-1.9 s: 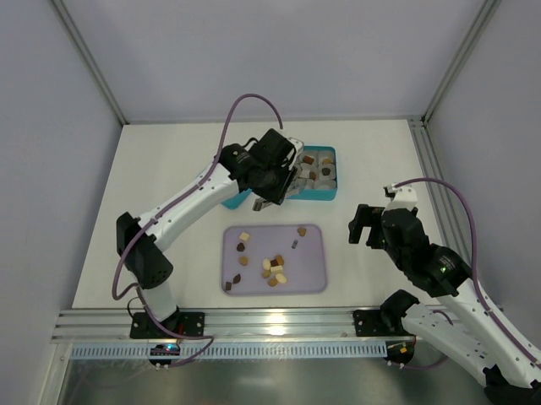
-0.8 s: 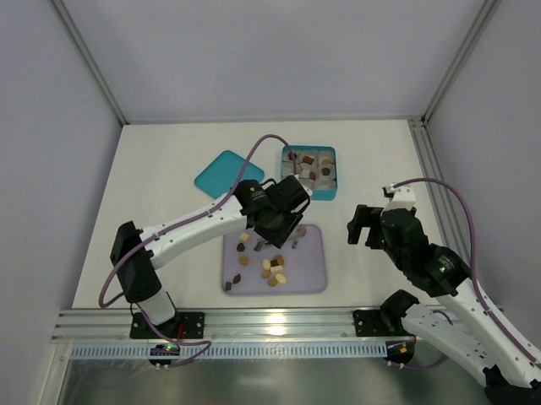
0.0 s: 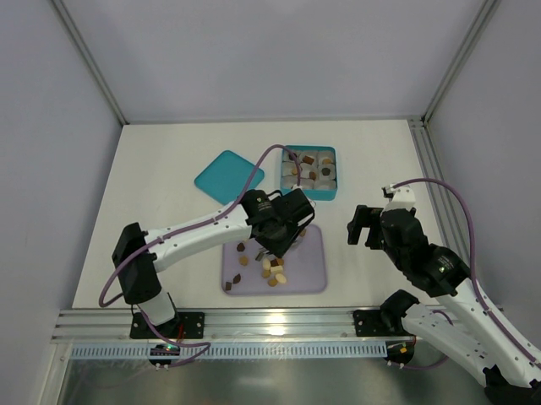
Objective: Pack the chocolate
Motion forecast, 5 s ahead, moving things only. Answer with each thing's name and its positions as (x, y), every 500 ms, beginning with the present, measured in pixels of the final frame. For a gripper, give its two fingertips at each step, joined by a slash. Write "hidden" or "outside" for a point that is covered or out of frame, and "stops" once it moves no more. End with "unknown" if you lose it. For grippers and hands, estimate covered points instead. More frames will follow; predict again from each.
metal tongs: (280, 247) (279, 249) (278, 250) (278, 246) (281, 240) (293, 204) (303, 187) (310, 184) stops
robot's left gripper: (272, 248)/(280, 254) (273, 250)/(280, 256) (273, 250)/(279, 255) (272, 247)/(278, 251) (276, 241)/(281, 246) (289, 205)/(295, 209) (297, 187)/(303, 191) (305, 188)/(311, 191) (307, 190)/(313, 194) stops

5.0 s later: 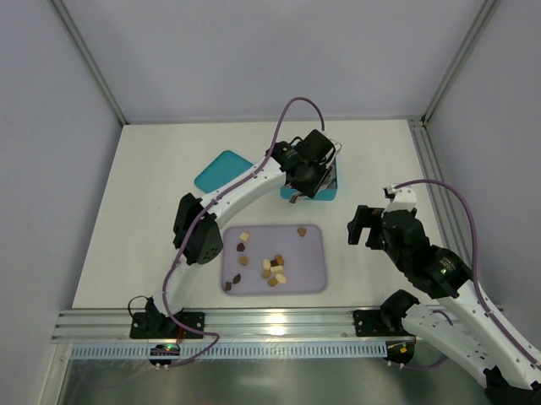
metal tongs: (313, 186) (314, 186) (299, 180) (278, 171) (176, 168) (158, 180) (159, 202) stops
robot's left gripper: (307, 192)/(314, 196) (306, 190)/(315, 195) (305, 188)/(314, 193) (280, 171)/(290, 175) (169, 178)/(180, 175) (157, 197)/(166, 192) (158, 213)/(170, 207) (153, 216)/(175, 205) (146, 203)/(170, 190) (158, 169)/(181, 159) (191, 170)/(208, 167)
robot's right gripper: (349, 224)/(382, 225) (349, 224)/(382, 225) (349, 224)/(382, 225) (348, 225)/(380, 225) (341, 227)/(373, 226) (333, 231)/(363, 229) (330, 230)/(360, 228) (327, 231)/(356, 228) (327, 231)/(357, 228) (322, 225)/(352, 222) (300, 213)/(328, 210)

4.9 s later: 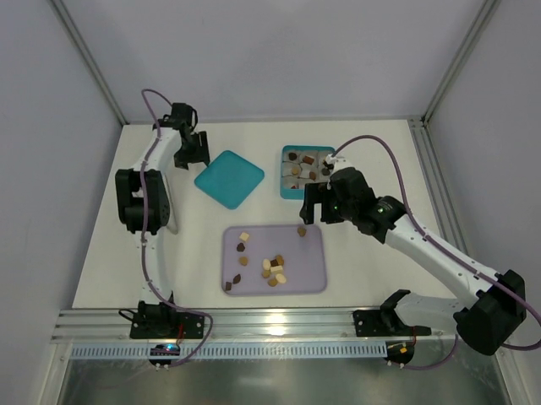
teal square lid: (229, 179) (229, 179) (230, 179) (232, 175) (237, 180) (231, 178) (233, 180) (232, 170) (232, 164) (248, 156) (269, 153)
robot's left gripper: (190, 168)/(207, 165) (197, 172)/(211, 169) (202, 181)/(208, 179) (207, 186)/(207, 186) (212, 192)/(212, 192) (204, 187)/(204, 187) (205, 187)/(205, 187) (203, 180)/(203, 180) (203, 179)/(204, 179) (192, 159)/(213, 157) (255, 175)/(272, 195)
robot's right gripper: (302, 213)/(330, 210) (293, 215)/(321, 211) (284, 214)/(311, 211) (267, 205)/(292, 202) (247, 182)/(272, 180) (245, 176)/(269, 175) (242, 177)/(266, 179) (236, 171)/(257, 177) (243, 166)/(244, 167) (258, 155)/(259, 157) (280, 160)/(282, 161)

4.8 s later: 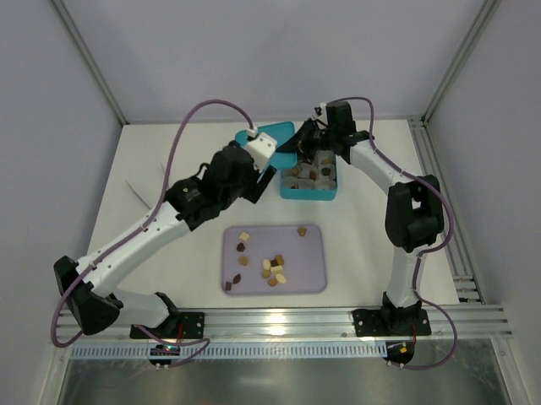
teal square lid: (266, 148) (272, 159) (273, 156) (275, 150) (291, 144) (303, 142) (303, 141) (305, 144) (307, 150) (310, 156) (312, 160)
robot's left gripper: (238, 166)/(261, 181) (267, 169)/(280, 191) (264, 155)/(274, 173) (275, 160)/(275, 161) (291, 148)/(292, 150) (300, 150)/(301, 151) (295, 136)/(295, 135) (299, 143)/(300, 142) (301, 149)/(301, 149) (307, 154)/(307, 153) (307, 160)/(307, 158)
robot's right gripper: (277, 152)/(278, 154) (286, 160)/(287, 162) (288, 159)/(289, 161) (289, 155)/(291, 158) (311, 126)/(326, 145) (361, 110)/(375, 131) (345, 135)/(363, 151) (331, 145)/(348, 159) (324, 148)/(342, 162) (324, 153)/(342, 167) (322, 156)/(339, 170)

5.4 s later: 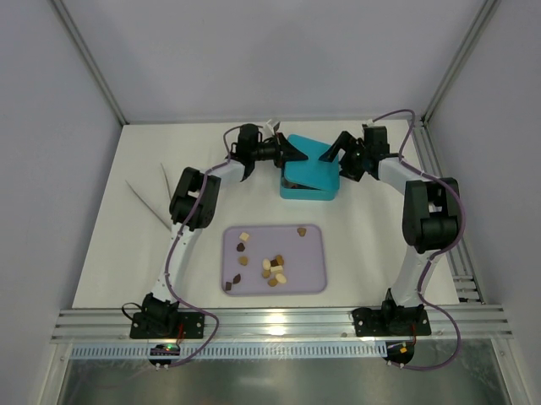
robot's left gripper: (307, 160)/(307, 158) (301, 164)/(302, 161) (296, 164)/(297, 159) (289, 164)/(290, 159) (283, 164)/(285, 159) (279, 166)/(281, 161) (277, 171)/(279, 167) (277, 169)/(280, 164) (278, 170)/(281, 165) stops
robot's right gripper: (321, 159)/(339, 173) (319, 161)/(337, 175) (319, 161)/(338, 175) (320, 162)/(338, 175) (321, 162)/(339, 174) (319, 163)/(337, 174) (317, 162)/(337, 172) (313, 163)/(334, 171) (311, 163)/(334, 170) stops

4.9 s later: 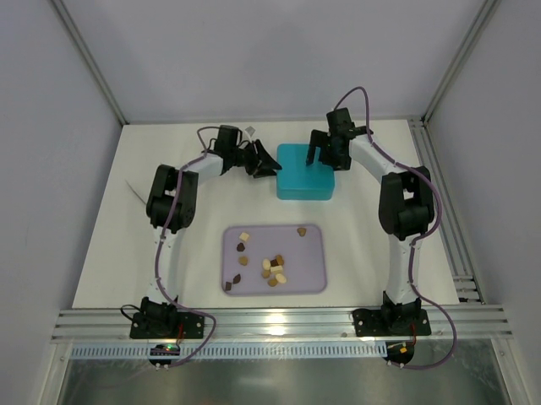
robot's left gripper: (277, 174)/(281, 169) (275, 174)/(281, 171) (274, 176)/(280, 172) (274, 176)/(279, 173) (273, 178)/(281, 175) (271, 182)/(279, 180) (270, 186)/(279, 184) (271, 195)/(280, 192) (268, 190)/(281, 186) (257, 171)/(268, 165) (250, 174)/(260, 166)
robot's right gripper: (308, 165)/(332, 170) (306, 167)/(330, 172) (308, 178)/(330, 185) (312, 188)/(329, 195) (318, 183)/(339, 192) (320, 160)/(337, 170) (323, 159)/(331, 164) (318, 157)/(329, 163) (314, 157)/(333, 163) (311, 159)/(331, 164) (310, 160)/(331, 165)

